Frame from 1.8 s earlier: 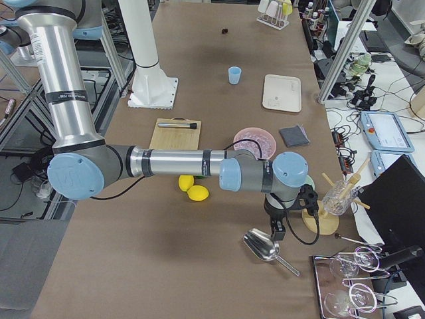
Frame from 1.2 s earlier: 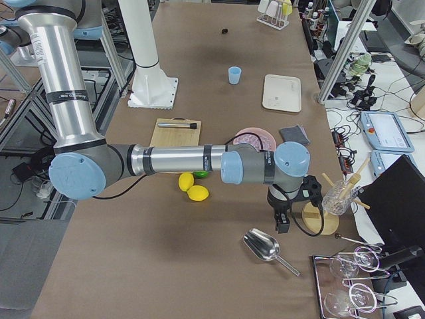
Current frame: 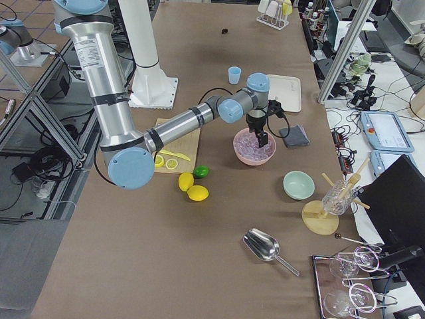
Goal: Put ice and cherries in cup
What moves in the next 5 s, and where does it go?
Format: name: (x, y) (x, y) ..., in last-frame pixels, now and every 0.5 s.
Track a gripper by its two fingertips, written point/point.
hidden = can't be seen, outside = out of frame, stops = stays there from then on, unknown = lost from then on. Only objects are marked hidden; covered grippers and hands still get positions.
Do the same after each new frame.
clear ice cube: (253, 152) (253, 152) (253, 152) (253, 152) (253, 152) (253, 152) (253, 152) (253, 152) (253, 152) (259, 111) (251, 82)
robot's right gripper: (248, 134)/(258, 147) (242, 138)/(251, 149) (243, 144)/(247, 149) (242, 147)/(247, 152) (246, 147)/(251, 153) (251, 144)/(256, 150) (251, 147)/(255, 152) (251, 149)/(254, 153) (256, 141)/(258, 144) (263, 105)/(265, 109) (247, 73)/(247, 77)

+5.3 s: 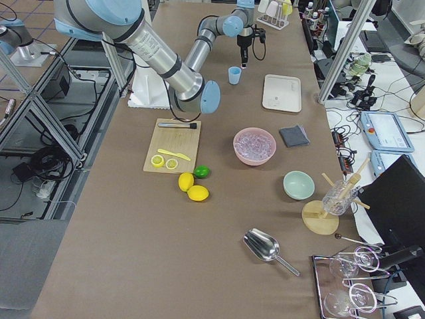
clear ice cube: (250, 155) (250, 155) (250, 155) (250, 155) (250, 155) (250, 155) (248, 155) (245, 155) (244, 153) (248, 138) (253, 123)
robot's right gripper: (242, 60)/(243, 63) (238, 60)/(238, 63) (234, 61)/(235, 65) (241, 66)/(243, 75) (248, 102)/(254, 112) (250, 127)/(256, 137) (246, 143)/(253, 152) (243, 147)/(249, 155) (240, 152)/(245, 158) (242, 150)/(246, 155) (254, 128)/(258, 133)

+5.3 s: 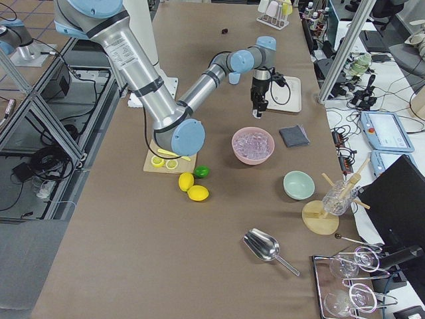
clear ice cube: (256, 114) (239, 76) (235, 70) hidden hidden hidden hidden hidden hidden hidden hidden
robot's left gripper: outside outside outside outside outside outside (234, 4)/(233, 9) (229, 21)/(229, 26) (229, 27)/(229, 31) (227, 31)/(226, 34) (226, 32)/(226, 33)
robot's right gripper: (253, 106)/(257, 111) (239, 71)/(240, 76) (235, 65)/(235, 70) (234, 64)/(235, 69) (234, 63)/(235, 71) (235, 64)/(237, 76) (243, 97)/(248, 112) (254, 142)/(261, 161) (252, 169)/(260, 190) (250, 174)/(258, 195) (250, 174)/(257, 196)

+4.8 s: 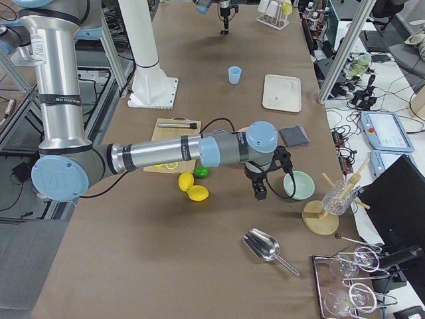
dark cherries: (224, 31) (234, 32) (243, 32) (252, 33) (245, 47) (240, 61) (238, 66) (236, 70) stops
robot's left gripper: (226, 32)/(226, 34) (226, 32)/(226, 33) (239, 33)/(239, 34) (256, 30)/(257, 31) (246, 53)/(247, 55) (243, 58)/(244, 60) (241, 60)/(243, 62) (238, 57)/(243, 63) (242, 41)/(245, 48) (256, 8)/(257, 15) outside
robot's right gripper: (250, 174)/(258, 196) (250, 175)/(257, 196) (248, 176)/(255, 198) (247, 177)/(254, 199) (246, 181)/(253, 203) (245, 189)/(250, 211) (244, 188)/(250, 210) stops

